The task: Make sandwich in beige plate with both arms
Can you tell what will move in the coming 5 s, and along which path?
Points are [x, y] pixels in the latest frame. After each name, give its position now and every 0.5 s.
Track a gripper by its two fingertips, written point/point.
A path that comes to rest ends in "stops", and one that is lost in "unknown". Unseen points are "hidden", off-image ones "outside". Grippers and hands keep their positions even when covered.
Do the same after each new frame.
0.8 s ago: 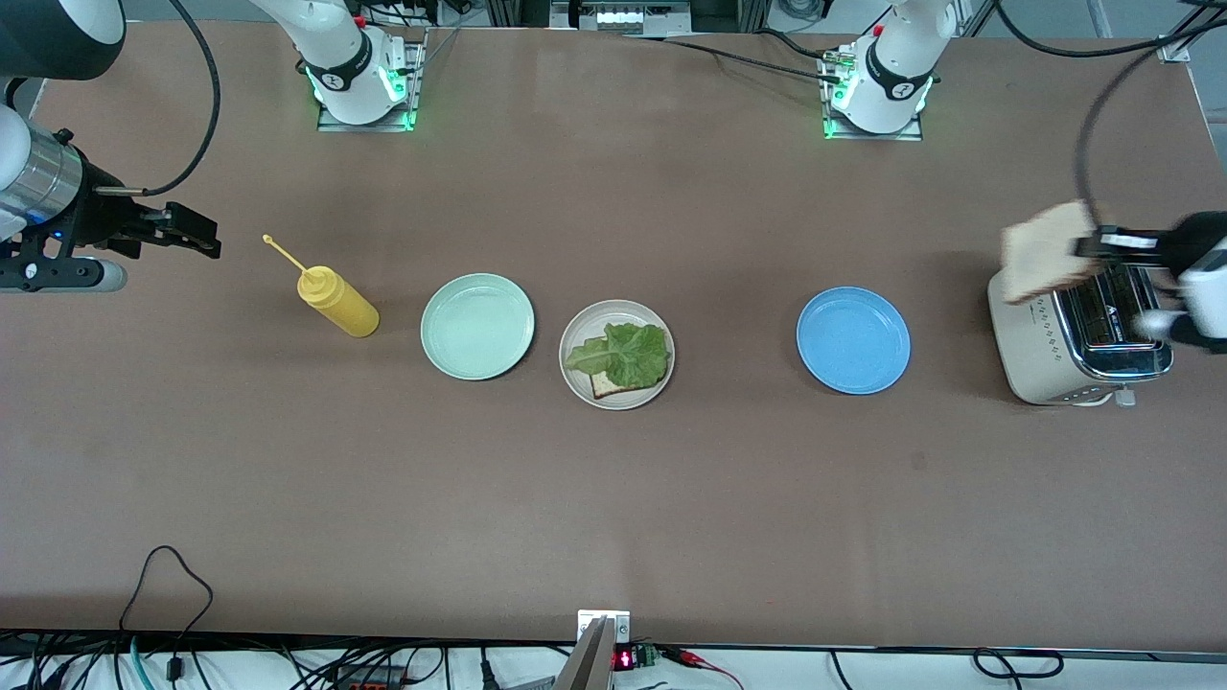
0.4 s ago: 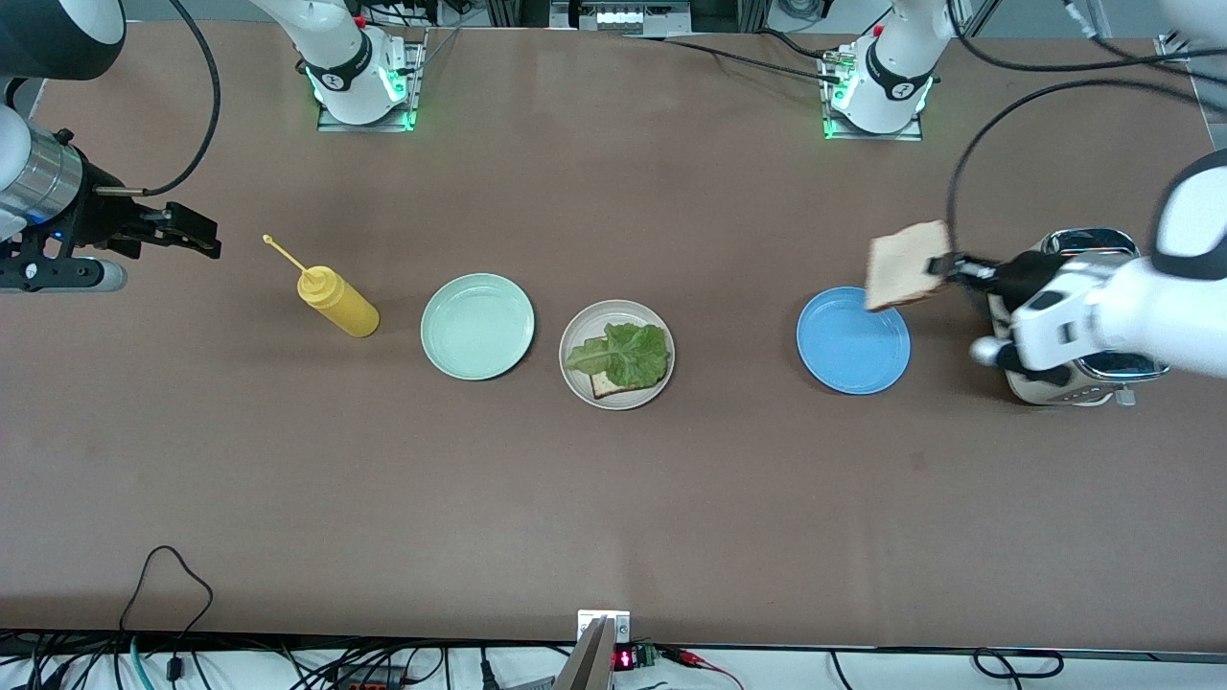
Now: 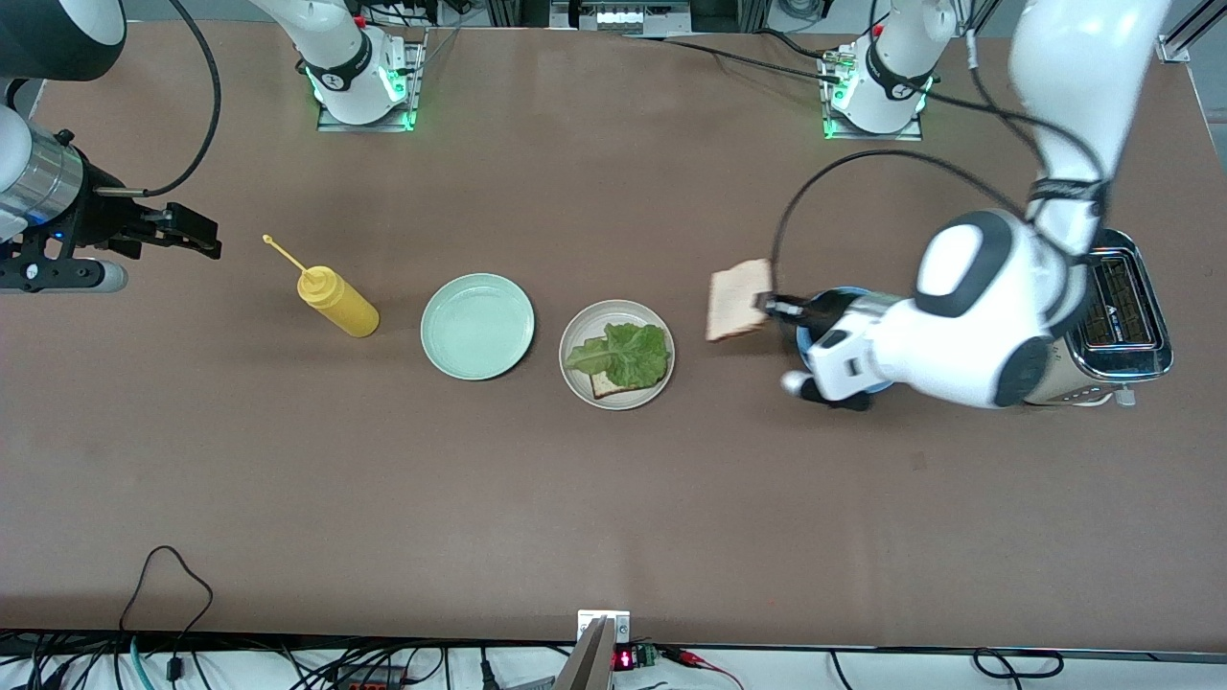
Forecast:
slice of bread: [738, 299] [632, 325] [610, 342] [607, 341] [615, 336] stops
robot's left gripper: [760, 299]/[765, 300] [641, 326]/[646, 326] [618, 346]/[622, 346] [622, 343]/[626, 343] [632, 336]/[635, 337] [635, 338]/[638, 339] [637, 340]/[640, 342] [641, 356]/[659, 364] [647, 362]/[671, 373] [723, 371]/[747, 385] [773, 363]/[801, 382]

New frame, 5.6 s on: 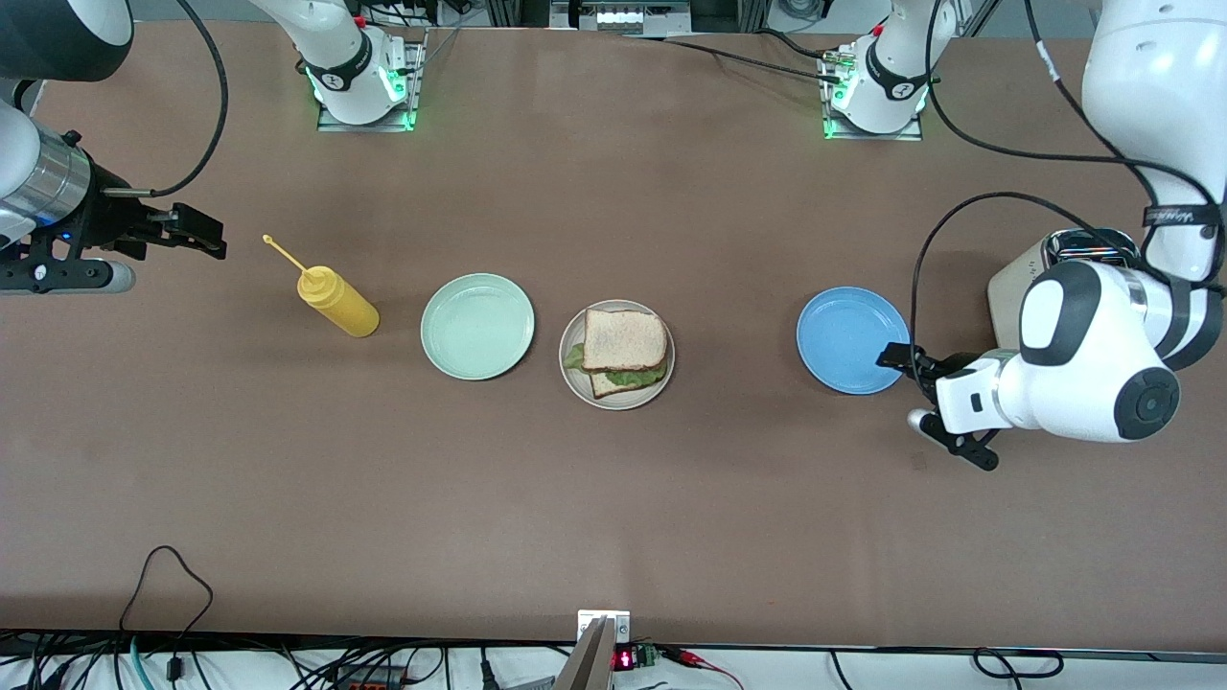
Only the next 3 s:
robot's left gripper: [878, 360]/[921, 388] [920, 359]/[980, 386] [1032, 343]/[1114, 353] [1044, 291]/[1122, 289] [1015, 288]/[1091, 289] [1031, 288]/[1107, 287] [1021, 283]/[1096, 283]

